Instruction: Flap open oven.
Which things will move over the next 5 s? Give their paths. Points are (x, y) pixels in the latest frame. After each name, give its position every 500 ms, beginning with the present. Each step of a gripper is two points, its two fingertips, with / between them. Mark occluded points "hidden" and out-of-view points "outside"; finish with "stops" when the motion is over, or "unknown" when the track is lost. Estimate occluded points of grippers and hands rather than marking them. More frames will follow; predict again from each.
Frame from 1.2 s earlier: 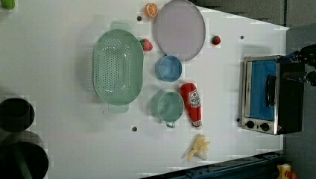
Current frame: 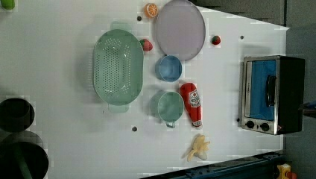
blue oven door with black handle: (263, 90) (263, 90) (263, 90) (263, 90) (263, 90) (263, 90) (263, 90) (261, 90) (256, 90) (247, 89) (238, 89)
black robot gripper: (299, 109)/(299, 106) (290, 110)/(288, 107) (284, 100)/(284, 97) (279, 96)/(279, 93) (275, 93)/(275, 91) (271, 94)/(271, 91) (270, 94)/(270, 91) (266, 92)/(266, 89) (254, 90)/(254, 87) (238, 90)/(238, 87) (223, 92)/(223, 89)

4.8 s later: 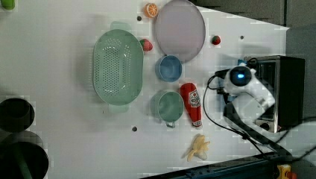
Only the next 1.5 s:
black robot gripper: (225, 92)/(225, 89) (221, 92)/(221, 89) (220, 83)/(220, 76) (239, 71)/(238, 66)

